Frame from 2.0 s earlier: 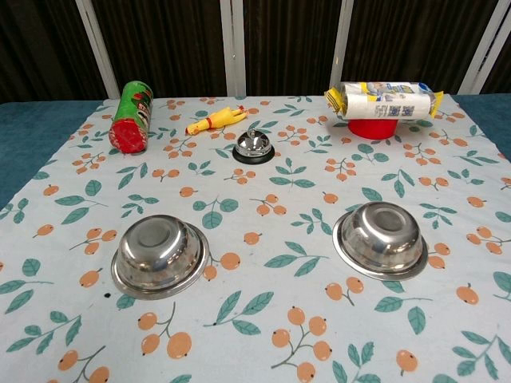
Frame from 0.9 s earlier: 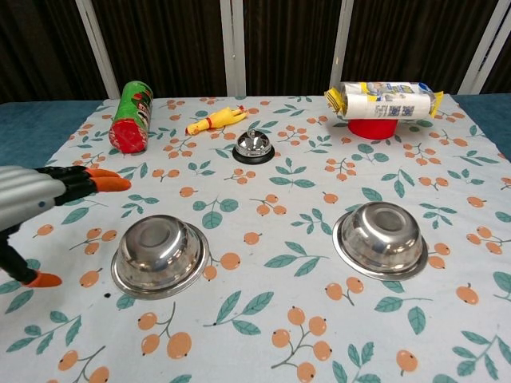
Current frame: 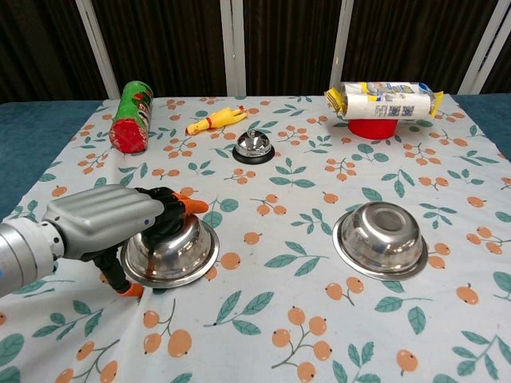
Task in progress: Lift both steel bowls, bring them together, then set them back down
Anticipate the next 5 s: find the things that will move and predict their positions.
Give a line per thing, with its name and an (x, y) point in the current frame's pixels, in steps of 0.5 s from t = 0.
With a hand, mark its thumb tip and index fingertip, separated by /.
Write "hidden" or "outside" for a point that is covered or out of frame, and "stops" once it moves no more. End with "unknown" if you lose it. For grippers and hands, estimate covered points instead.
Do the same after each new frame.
steel bowl: (170, 248) (170, 250) (170, 250) (171, 251) (168, 236) (141, 198) (75, 149) (48, 130) (39, 127) (40, 127) (43, 130)
steel bowl: (380, 241) (380, 241) (380, 241) (380, 241) (380, 241) (380, 241) (380, 241) (375, 245) (368, 249) (358, 250) (355, 251)
left robot hand: (144, 291)/(208, 207) (138, 288)/(204, 201) (154, 274)/(212, 192) (163, 279)/(208, 217) (162, 265)/(202, 206) (132, 227)/(173, 162) (62, 180)/(110, 106) (34, 161)/(83, 86) (25, 158)/(73, 84) (27, 157)/(75, 84) (31, 160)/(78, 88)
right robot hand: outside outside outside outside outside outside (489, 253)/(437, 173) (424, 270)/(379, 196) (398, 277)/(352, 206) (385, 274)/(333, 201) (373, 280)/(320, 206)

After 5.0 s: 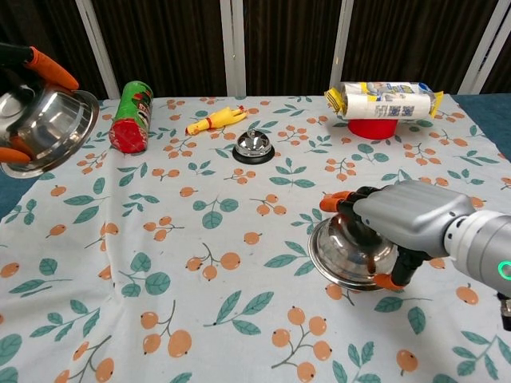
steel bowl: (43, 129) (47, 135) (50, 139) (59, 135) (84, 109) (130, 106) (160, 104) (179, 116) (188, 116) (169, 87) (188, 104)
steel bowl: (355, 251) (357, 251) (359, 252) (355, 229) (356, 165) (353, 106) (273, 130) (233, 119) (245, 107) (300, 105) (248, 95)
left robot hand: (30, 160)/(78, 88) (34, 165)/(82, 94) (38, 168)/(85, 98) (48, 165)/(92, 92) (73, 142)/(110, 58) (118, 143)/(155, 52) (148, 142)/(185, 47) (170, 156)/(211, 62) (180, 159)/(223, 61) (155, 131)/(197, 24) (176, 147)/(220, 44)
right robot hand: (373, 279)/(320, 206) (373, 283)/(321, 210) (374, 284)/(324, 212) (366, 261)/(325, 186) (356, 190)/(342, 122) (341, 103)/(350, 92) (257, 114)/(271, 117) (213, 99)/(234, 108) (229, 84)/(245, 97) (290, 83)/(303, 88) (236, 61)/(251, 79)

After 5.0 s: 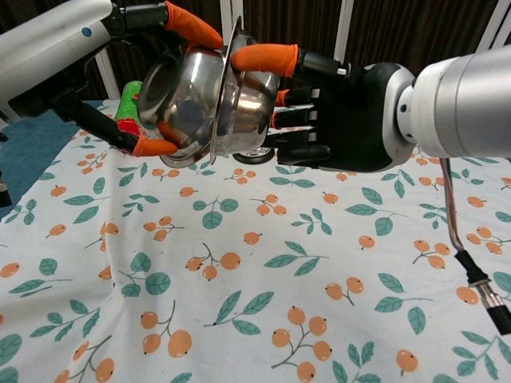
steel bowl: (189, 105) (203, 101) (195, 91) (170, 107) (158, 184) (147, 234) (128, 247) (121, 246) stops
steel bowl: (244, 94) (250, 86) (300, 88) (362, 114) (388, 167) (383, 220) (380, 229) (380, 245) (378, 257) stops
left robot hand: (177, 148)/(222, 45) (189, 147)/(231, 40) (178, 140)/(227, 27) (152, 152)/(204, 48) (141, 218)/(192, 145) (129, 262)/(182, 202) (111, 274)/(164, 218) (102, 272)/(164, 198) (107, 266)/(168, 180) (108, 250)/(160, 158) (97, 229)/(148, 130)
right robot hand: (232, 59)/(247, 78) (236, 44)/(254, 69) (294, 48)/(307, 67) (361, 102)/(359, 89) (389, 195)/(362, 129) (388, 254)/(350, 178) (385, 264)/(345, 187) (387, 279)/(348, 197) (384, 289)/(346, 208) (378, 267)/(345, 181) (376, 233)/(348, 140)

